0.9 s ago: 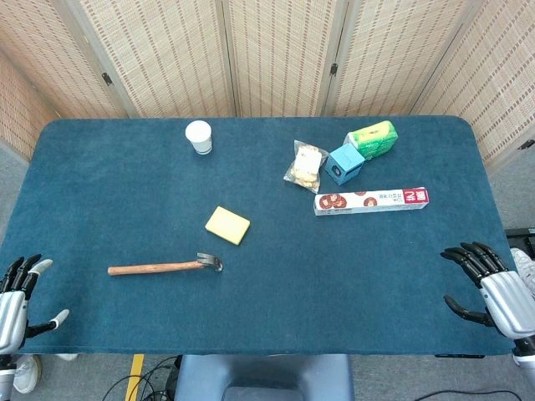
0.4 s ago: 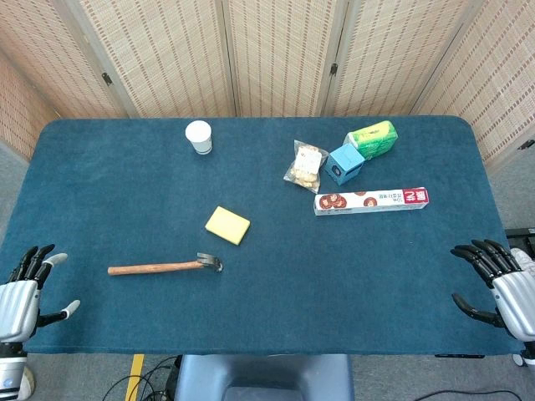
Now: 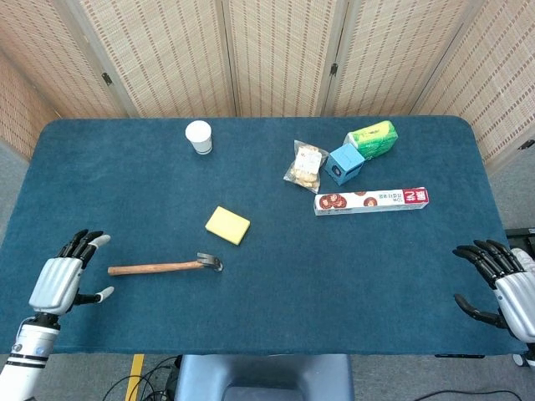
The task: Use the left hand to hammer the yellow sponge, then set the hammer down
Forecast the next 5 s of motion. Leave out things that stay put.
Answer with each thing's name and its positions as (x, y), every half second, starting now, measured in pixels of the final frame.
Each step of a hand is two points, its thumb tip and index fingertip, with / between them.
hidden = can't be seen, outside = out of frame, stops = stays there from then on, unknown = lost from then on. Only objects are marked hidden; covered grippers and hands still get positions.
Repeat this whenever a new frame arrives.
wooden-handled claw hammer: (167, 267) (167, 267) (167, 267) (167, 267) (167, 267) (167, 267) (167, 266) (165, 261) (164, 246) (173, 225) (181, 221)
left robot hand: (112, 289)/(109, 237) (153, 281)/(160, 235) (169, 276)/(178, 243) (174, 276)/(181, 252) (177, 275)/(184, 257) (180, 274)/(185, 261) (181, 271)/(185, 260) (182, 265)/(186, 254) (184, 251)/(190, 240) (191, 230)/(199, 219) (196, 226)/(201, 216)
right robot hand: (456, 296)/(453, 251) (460, 297)/(458, 253) (463, 297)/(463, 252) (465, 297)/(464, 253) (466, 297)/(465, 253) (467, 298)/(466, 253) (468, 298)/(468, 254) stops

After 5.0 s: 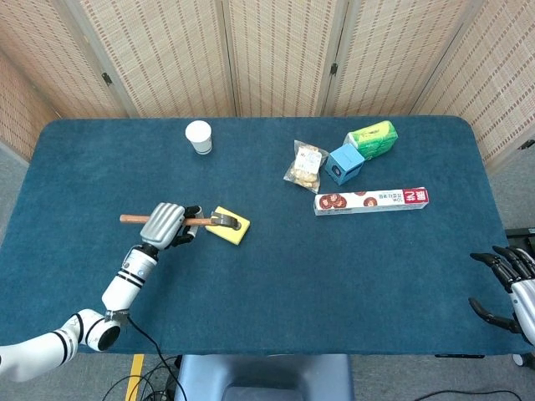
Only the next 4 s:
wooden-handled claw hammer: (181, 221) (181, 224) (181, 221) (179, 218) (176, 219) (172, 222) (165, 237) (162, 246) (163, 247)
left robot hand: (196, 226)/(201, 216) (196, 228)/(201, 220) (197, 226)/(202, 217) (194, 223)/(199, 214) (192, 224)/(197, 215) (187, 229)/(191, 215) (182, 252)/(183, 219) (157, 265)/(153, 217) (124, 263)/(115, 211)

